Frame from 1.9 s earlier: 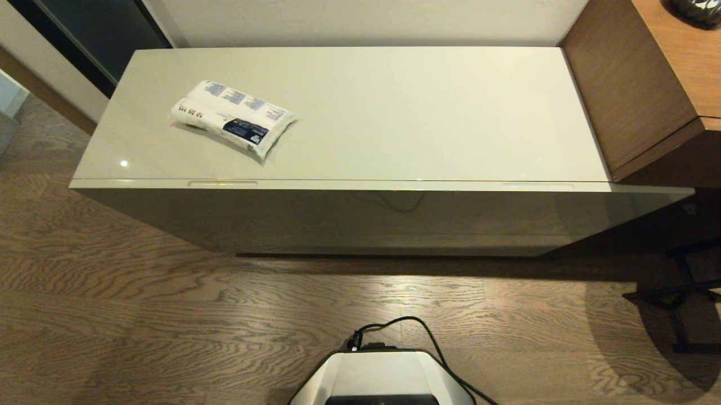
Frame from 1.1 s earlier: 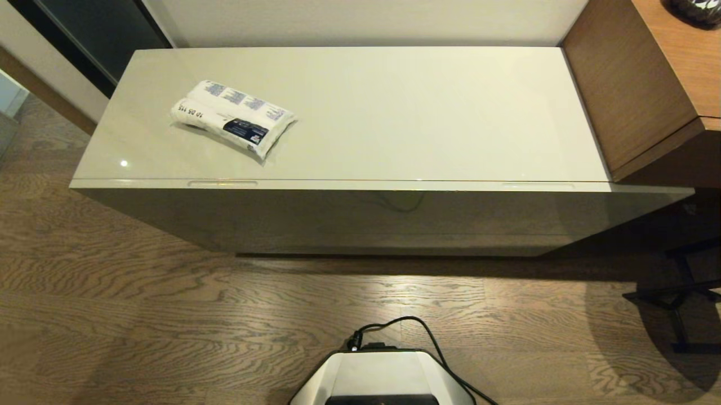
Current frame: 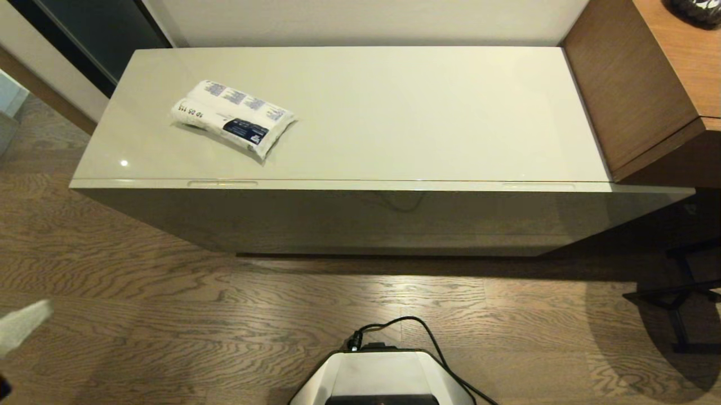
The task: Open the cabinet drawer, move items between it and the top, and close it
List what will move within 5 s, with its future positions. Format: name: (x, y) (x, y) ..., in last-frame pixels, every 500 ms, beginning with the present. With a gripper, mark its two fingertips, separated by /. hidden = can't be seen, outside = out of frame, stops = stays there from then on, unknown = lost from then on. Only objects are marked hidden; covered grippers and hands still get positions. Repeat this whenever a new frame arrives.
robot's left gripper: (34, 310)/(37, 309) (156, 187)/(158, 186) (180, 185)/(181, 184) (188, 189)/(190, 187) (192, 186)/(194, 185) (202, 186)/(204, 185) (208, 200)/(210, 199) (206, 193)/(208, 192) (204, 164)/(206, 163) (220, 172)/(222, 171) (226, 173)/(228, 172)

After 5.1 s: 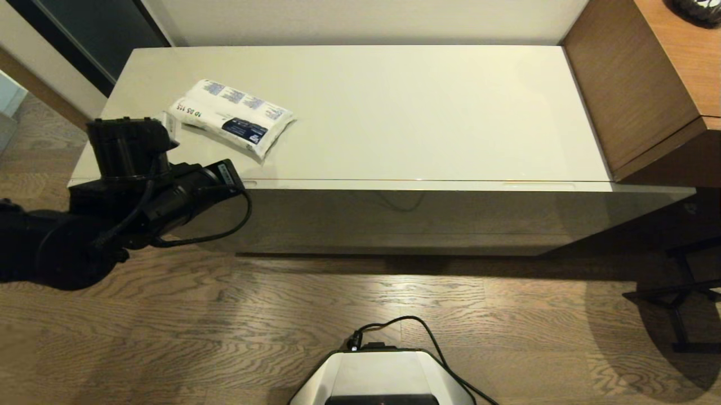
glossy white cabinet drawer: (381, 208) (381, 208) (381, 208) (381, 208) (381, 208) (381, 210) (381, 214) (382, 225) (382, 246) (378, 279) (377, 282)
robot's left gripper: (227, 174)/(229, 174) (229, 186)/(231, 185) (233, 208)/(235, 207) (224, 177)/(226, 176) (231, 179)/(233, 179) (233, 194)/(235, 193) (233, 216)/(235, 215) (232, 253)/(234, 252) (225, 302)/(228, 301) (177, 357)/(180, 356) (61, 385)/(63, 383)

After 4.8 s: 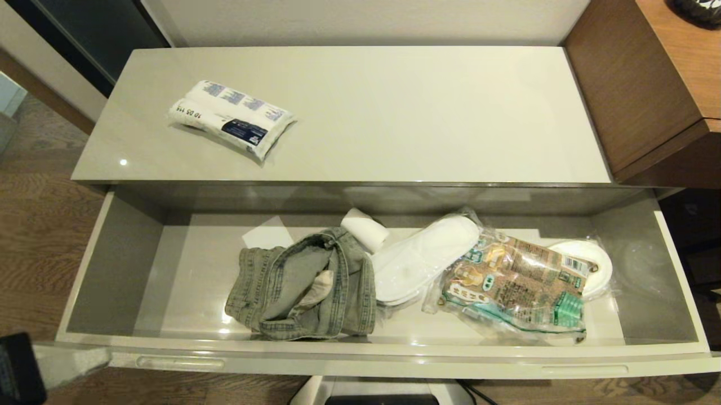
robot's left gripper: (102, 362)/(105, 360) outside outside outside outside outside outside outside (109, 203)/(128, 128) (167, 166)/(191, 101) (216, 171)/(248, 125)

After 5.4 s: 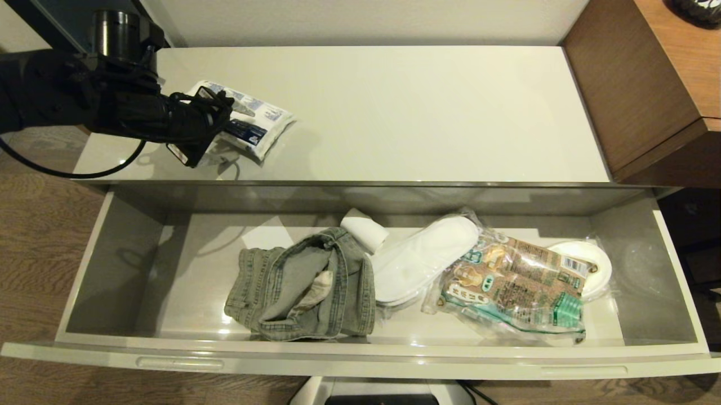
white tissue pack: (233, 119) (233, 119) (233, 120) (230, 121) (182, 175) (143, 263) (171, 277) (208, 273) (230, 274) (239, 278) (239, 278)
robot's left gripper: (216, 162)/(246, 118) (214, 158)/(245, 114) (227, 144)/(238, 128) (230, 141)/(234, 134) (173, 166)/(179, 157) (113, 293)/(123, 282) (145, 306)/(153, 296) (197, 288)/(203, 280) (223, 293)/(229, 287) (214, 304)/(238, 275) (133, 296)/(178, 245)

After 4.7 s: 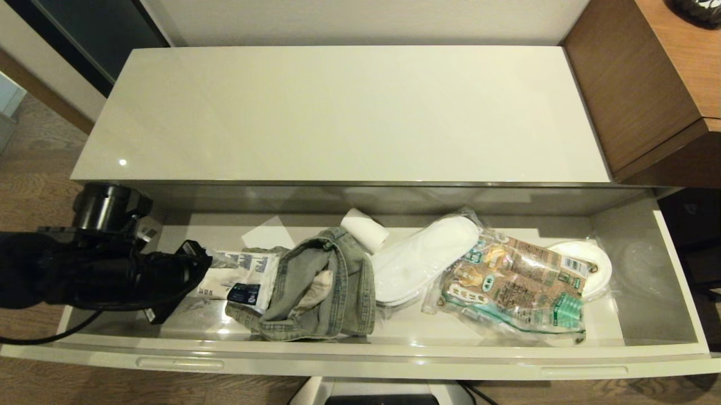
robot's left gripper: (202, 305)/(232, 270) (50, 329)/(112, 269) outside outside outside outside outside stops

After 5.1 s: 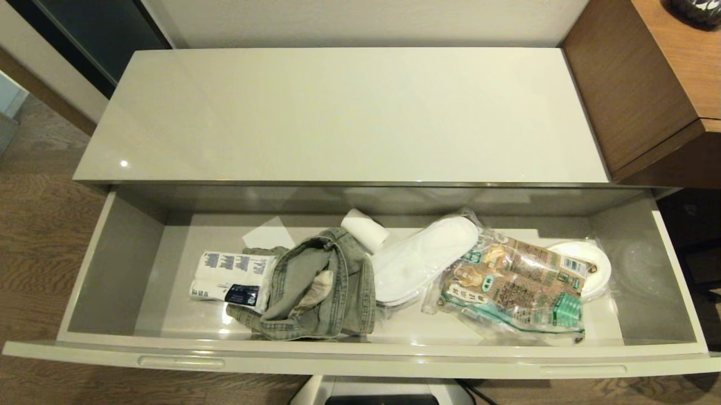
robot's right gripper: outside outside (576, 310)/(577, 310) (542, 307)/(543, 307) (535, 290)/(536, 290) (543, 244)/(544, 244) (546, 271)/(547, 271) (521, 271)/(545, 272) (511, 255)/(548, 261) (514, 252)/(555, 260) (522, 252)/(564, 263)

